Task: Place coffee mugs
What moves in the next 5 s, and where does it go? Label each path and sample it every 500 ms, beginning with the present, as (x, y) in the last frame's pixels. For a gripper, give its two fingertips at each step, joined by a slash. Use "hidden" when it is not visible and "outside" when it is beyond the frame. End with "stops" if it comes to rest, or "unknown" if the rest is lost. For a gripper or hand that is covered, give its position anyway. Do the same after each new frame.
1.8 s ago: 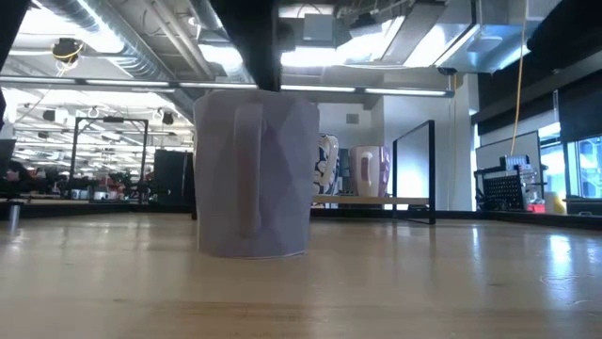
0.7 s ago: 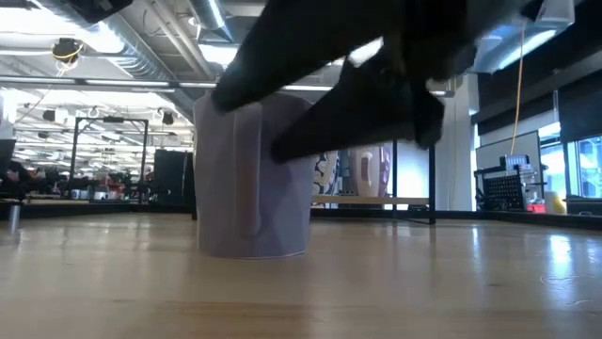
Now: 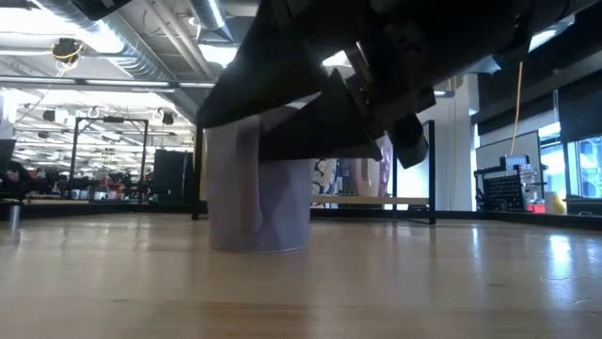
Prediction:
faceted mauve mug: (260, 177) (276, 170) (274, 170) (277, 175) (278, 177) (276, 176) (275, 175) (309, 163) (368, 134) (385, 134) (385, 152)
robot's left gripper: (92, 5)/outside (99, 8)/outside (104, 9)/outside (103, 8)/outside (103, 8)/outside (103, 8)/outside (109, 9)/outside outside outside outside outside
robot's right gripper: (201, 122)/(250, 153) (268, 173)/(277, 176) (272, 174)/(275, 175) (300, 177)/(303, 178) (292, 182)/(320, 192) (290, 138)/(324, 158) (308, 152)/(313, 155) (326, 147)/(330, 149) (396, 105)/(400, 106) (392, 110)/(395, 110) (391, 141)/(394, 141)

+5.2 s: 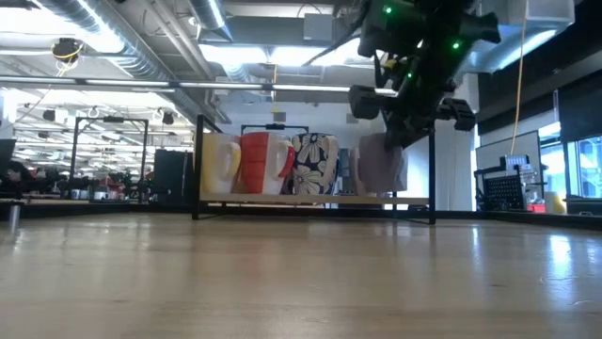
robot's left gripper: outside outside outside outside outside outside (201, 5)/(201, 5) (216, 28)/(215, 26) (208, 7)/(207, 5) (183, 20)/(181, 18) (162, 39)/(160, 36)
robot's right gripper: (388, 148)/(391, 148) (386, 154)/(391, 154) (378, 156)/(396, 158) (365, 128)/(384, 131) (363, 107)/(382, 110) (367, 46)/(378, 52) (396, 26)/(395, 28) (440, 13)/(440, 13) (471, 26)/(471, 26) (473, 58)/(473, 58) (474, 63)/(474, 63)

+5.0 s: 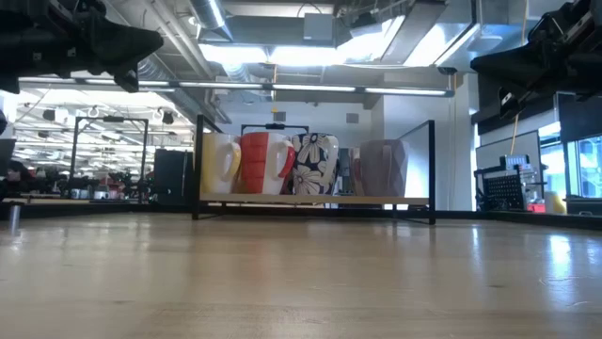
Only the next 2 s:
robot's left gripper: (162, 39)/(160, 36) (156, 50)/(154, 48) (159, 54)/(157, 52) stops
robot's right gripper: (474, 63)/(474, 63) (474, 65)/(474, 65) (473, 75)/(473, 75) stops

